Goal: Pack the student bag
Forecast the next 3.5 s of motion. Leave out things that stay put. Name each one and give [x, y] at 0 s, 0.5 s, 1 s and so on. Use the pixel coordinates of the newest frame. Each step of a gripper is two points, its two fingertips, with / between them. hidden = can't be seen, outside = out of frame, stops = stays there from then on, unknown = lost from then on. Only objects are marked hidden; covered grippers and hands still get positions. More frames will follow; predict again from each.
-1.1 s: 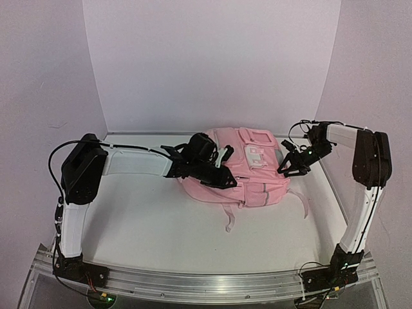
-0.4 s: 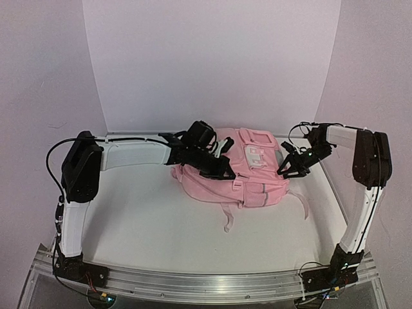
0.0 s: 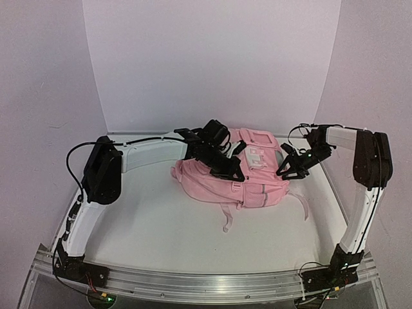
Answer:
pink backpack: [231, 169] [231, 169] [231, 169] [230, 169] [218, 177] [209, 178] [208, 178] [205, 175]
robot's left gripper: [243, 180]/[243, 180] [238, 178]/[249, 179] [177, 129]/[192, 125] [193, 152]/[196, 151] [185, 195]/[196, 193] [162, 157]/[179, 150] [164, 165]/[178, 156] [163, 159]/[177, 149]
robot's right gripper: [277, 175]/[282, 179] [275, 176]/[281, 180] [276, 176]/[283, 180] [275, 173]/[282, 177] [246, 145]/[257, 146] [269, 146]/[280, 151] [243, 175]/[253, 177] [239, 173]/[251, 174]

